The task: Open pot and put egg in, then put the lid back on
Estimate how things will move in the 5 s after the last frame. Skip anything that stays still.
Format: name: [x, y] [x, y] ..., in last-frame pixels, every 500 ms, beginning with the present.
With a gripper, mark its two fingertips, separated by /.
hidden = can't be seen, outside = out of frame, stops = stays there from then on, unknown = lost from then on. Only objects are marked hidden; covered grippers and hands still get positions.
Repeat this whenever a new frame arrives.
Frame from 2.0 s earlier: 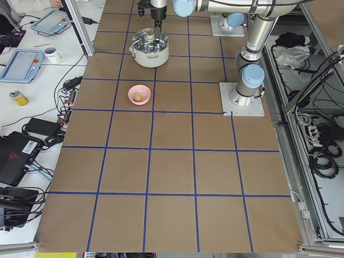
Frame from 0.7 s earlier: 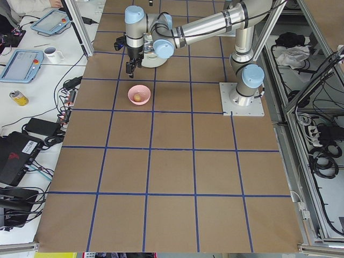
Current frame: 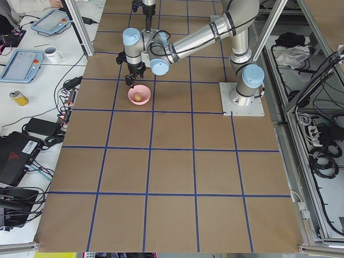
brown egg: [138, 98] [138, 98] [138, 98] [139, 97] [141, 96] [142, 95] [142, 95] [142, 96] [142, 96] [140, 94] [144, 74]
glass pot lid: [150, 40] [150, 40] [150, 40] [148, 29] [145, 16] [144, 5] [144, 4] [144, 2] [144, 1] [144, 1] hidden
robot's left gripper: [133, 87]/[141, 78] [133, 94]/[142, 85] [134, 97]/[143, 88] [137, 98]/[145, 89] [137, 99]/[145, 91] [137, 100]/[144, 92] [138, 100]/[145, 92] [139, 101]/[146, 93] [140, 101]/[144, 96] [138, 99]/[142, 94] [138, 86]/[141, 81]
robot's right gripper: [149, 35]/[150, 27] [149, 39]/[150, 31] [150, 39]/[151, 34] [149, 33]/[149, 29] [145, 10]/[145, 6] [144, 0]/outside outside outside stops

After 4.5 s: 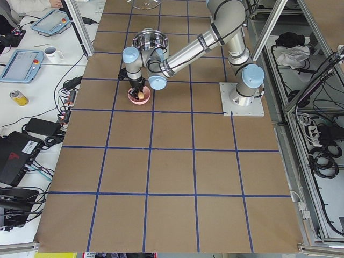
brown egg: [140, 96] [144, 75] [147, 55] [150, 35] [150, 41] [149, 47] [150, 48] [150, 49] stops
robot's left gripper: [138, 99]/[142, 94] [138, 87]/[141, 82] [141, 54]/[143, 49] [147, 39]/[147, 34] [147, 46]/[146, 41] [148, 51]/[147, 46] [148, 53]/[148, 48] [149, 53]/[148, 48] [149, 53]/[148, 45] [146, 44]/[146, 35] [144, 39]/[145, 29]

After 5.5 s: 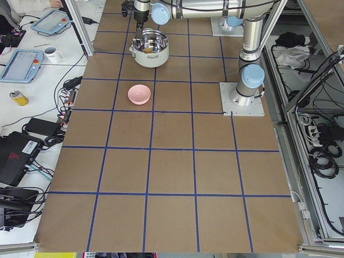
glass pot lid: hidden [148, 25] [149, 32] [150, 39] stops
robot's left gripper: [139, 47]/[140, 37] [154, 42]/[155, 31] [160, 38]/[161, 28] stops
robot's right gripper: [147, 4]/[147, 0] [148, 21]/[149, 17] [150, 33]/[151, 29] [150, 38]/[151, 34] [150, 39]/[151, 34] [150, 38]/[151, 34] [150, 38]/[150, 34] [150, 39]/[151, 34] [150, 39]/[151, 34] [150, 38]/[151, 34] [149, 36]/[150, 28]

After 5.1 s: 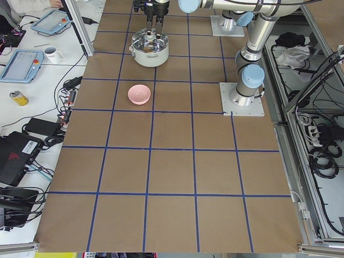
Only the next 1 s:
robot's right gripper: [149, 35]/[150, 27] [149, 14]/[151, 6] outside

